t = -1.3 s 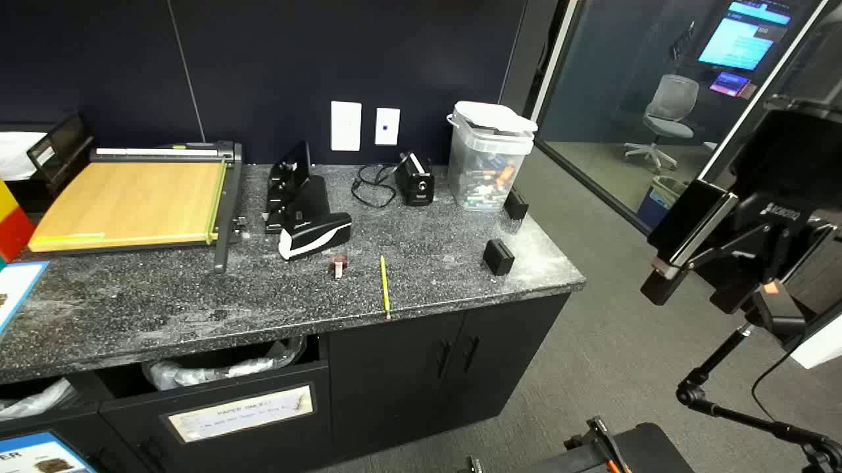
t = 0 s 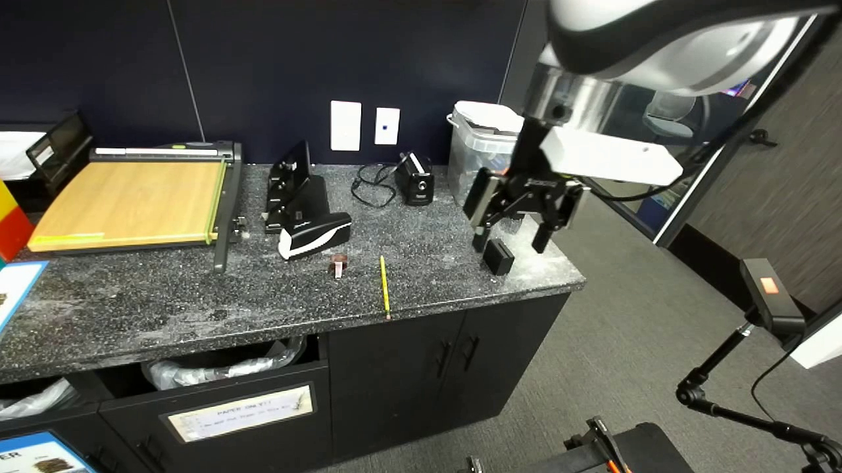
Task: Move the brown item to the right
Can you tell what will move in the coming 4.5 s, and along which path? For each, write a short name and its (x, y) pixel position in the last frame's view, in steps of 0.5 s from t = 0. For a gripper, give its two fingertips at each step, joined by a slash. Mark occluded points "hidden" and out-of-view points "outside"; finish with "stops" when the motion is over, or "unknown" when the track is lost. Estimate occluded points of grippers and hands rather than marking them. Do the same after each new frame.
brown staple remover: (338, 265) (338, 265) (338, 265) (338, 265) (335, 265) (321, 256) (345, 202) (415, 200) (443, 228) (437, 242)
gripper: (539, 248)/(484, 248) (434, 244)/(382, 245) (378, 254)/(331, 256) (357, 265)/(315, 265) (349, 264)/(320, 264) (332, 258)/(319, 257) (339, 203)/(324, 201) (443, 186)/(431, 183) (453, 238)/(442, 236) (447, 241)/(433, 238)

